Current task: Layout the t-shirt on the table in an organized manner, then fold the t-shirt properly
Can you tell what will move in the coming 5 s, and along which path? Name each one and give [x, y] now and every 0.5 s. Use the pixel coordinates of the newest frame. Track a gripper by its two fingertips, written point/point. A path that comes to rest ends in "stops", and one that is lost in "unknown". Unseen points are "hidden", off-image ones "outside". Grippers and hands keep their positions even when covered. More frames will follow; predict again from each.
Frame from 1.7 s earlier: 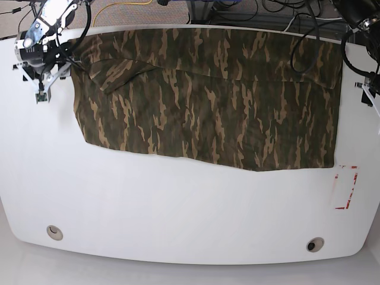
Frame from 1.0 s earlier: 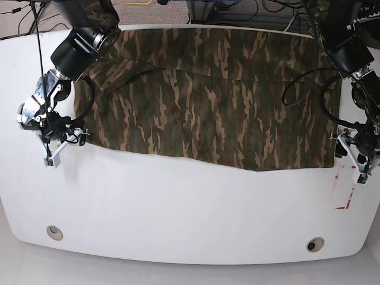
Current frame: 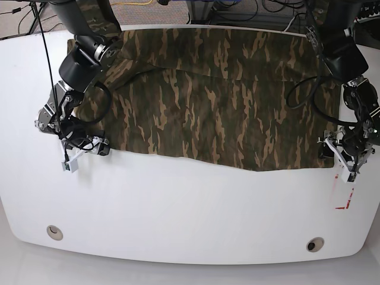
robot's left gripper: [339, 163]/[321, 160] [341, 173]/[324, 174] [334, 178]/[319, 183] [343, 167]/[329, 173] [337, 163]/[322, 169] [321, 165]/[321, 165] [315, 166]/[314, 166] [312, 170]/[312, 170] [318, 174]/[317, 174] [335, 175]/[334, 175] [346, 162]/[346, 162]
robot's right gripper: [106, 152]/[93, 149] [107, 146]/[100, 145] [105, 144]/[103, 144] [105, 144]/[103, 144] [105, 144]/[103, 144] [105, 144]/[103, 144] [97, 145]/[96, 145] [94, 161]/[93, 162] [90, 152]/[89, 153] [78, 147]/[77, 148] [80, 133]/[78, 133]

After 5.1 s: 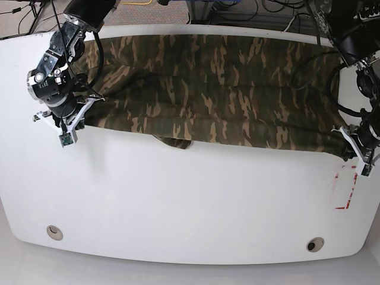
camouflage t-shirt: [208, 90] [205, 82] [203, 73] [203, 73] [203, 73] [203, 73] [202, 72] [199, 74] [199, 73] stops
robot's left gripper: [347, 158]/[346, 158] [346, 125]/[345, 124] [344, 103]/[342, 102] [353, 107]/[337, 100] [361, 120]/[344, 113] [361, 119]/[344, 113] [361, 119]/[344, 113] [360, 120]/[344, 113] [357, 118]/[340, 111] [356, 117]/[340, 111] [353, 117]/[336, 110]
robot's right gripper: [77, 128]/[76, 128] [80, 107]/[79, 107] [86, 96]/[78, 98] [100, 100]/[73, 105] [145, 118]/[120, 124] [174, 113]/[150, 120] [173, 117]/[159, 122] [159, 125]/[158, 125] [160, 101]/[159, 102] [151, 79]/[150, 79] [157, 64]/[144, 72]

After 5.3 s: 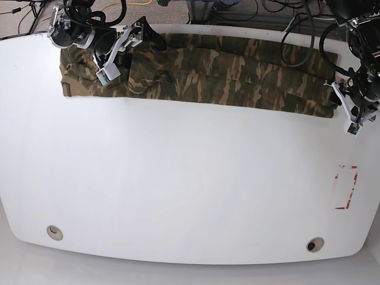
camouflage t-shirt: [198, 71] [198, 71] [198, 71] [198, 73] [199, 83] [201, 96] [201, 99] [201, 99] [201, 99] [201, 99] [197, 100]
robot's left gripper: [350, 117]/[333, 110] [339, 111]/[323, 103] [325, 106]/[309, 99] [320, 98]/[305, 93] [318, 97]/[306, 93] [323, 108]/[312, 105] [332, 112]/[315, 107] [357, 120]/[340, 119] [343, 108]/[329, 109] [322, 105]/[309, 105] [315, 100]/[314, 100]
robot's right gripper: [162, 52]/[137, 67] [143, 77]/[122, 87] [136, 80]/[129, 83] [113, 72]/[112, 72] [106, 91]/[106, 91] [90, 108]/[89, 108] [90, 107]/[89, 107] stops

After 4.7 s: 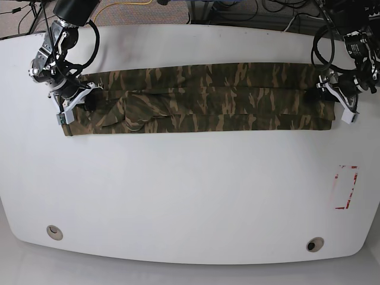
camouflage t-shirt: [201, 99] [194, 100] [188, 102] [178, 103] [170, 103] [166, 103] [165, 103] [164, 103] [164, 102] [164, 101] [168, 103]
robot's left gripper: [320, 103]/[308, 102] [317, 101]/[316, 101] [305, 117]/[303, 116] [254, 113]/[253, 112] [222, 114]/[221, 112] [211, 116]/[209, 115] [197, 116]/[186, 106] [211, 133]/[201, 121] [242, 127]/[237, 123] [237, 113]/[235, 111] [245, 116]/[243, 115]
robot's right gripper: [91, 107]/[91, 107] [93, 106]/[93, 106] [94, 106]/[93, 106] [94, 106]/[93, 106] [94, 106]/[93, 106] [96, 107]/[96, 107] [96, 107]/[96, 107] [97, 107]/[96, 107] [97, 107]/[97, 107] [99, 108]/[98, 108] [68, 115]/[43, 112]

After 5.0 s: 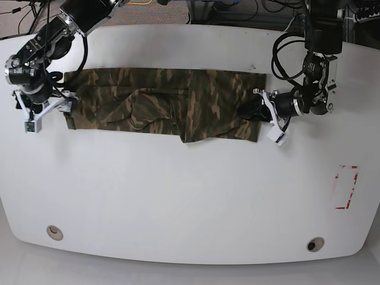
camouflage t-shirt: [168, 103] [173, 106] [176, 107] [177, 107] [171, 110] [159, 115] [156, 116] stops
robot's left gripper: [245, 116]/[243, 115] [250, 121]/[248, 120] [254, 122]/[253, 121] [254, 121]/[252, 120] [249, 120]/[247, 119] [223, 121]/[221, 120] [198, 119]/[196, 118] [187, 118]/[185, 117] stops
robot's right gripper: [68, 115]/[43, 112] [67, 111]/[50, 103] [88, 113]/[73, 105] [108, 114]/[97, 110] [93, 116]/[91, 115] [95, 128]/[92, 129] [122, 134]/[120, 134] [145, 135]/[143, 136] [162, 127]/[160, 128] [192, 115]/[172, 128] [196, 110]/[171, 127]

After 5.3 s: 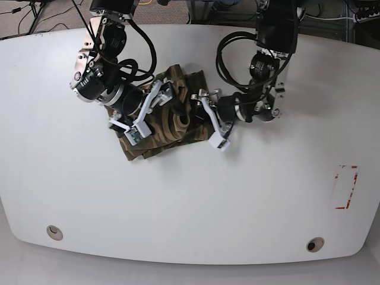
camouflage t-shirt: [159, 113] [175, 117] [178, 118] [178, 118] [178, 118] [179, 119] [180, 121] stops
robot's left gripper: [195, 122]/[183, 117] [237, 155]/[225, 149] [342, 174]/[330, 169] [375, 157]/[363, 154] [374, 146]/[362, 143] [372, 142]/[360, 139] [364, 137]/[352, 133] [346, 136]/[334, 130] [295, 134]/[283, 122] [224, 132]/[218, 125] [201, 110]/[198, 106]
robot's right gripper: [184, 116]/[158, 133] [170, 116]/[143, 131] [176, 121]/[150, 137] [194, 140]/[169, 157] [221, 129]/[203, 146] [213, 135]/[212, 136] [217, 150]/[216, 152] [235, 140]/[216, 158] [205, 161]/[181, 180] [166, 152]/[165, 152] [153, 144]/[152, 144]

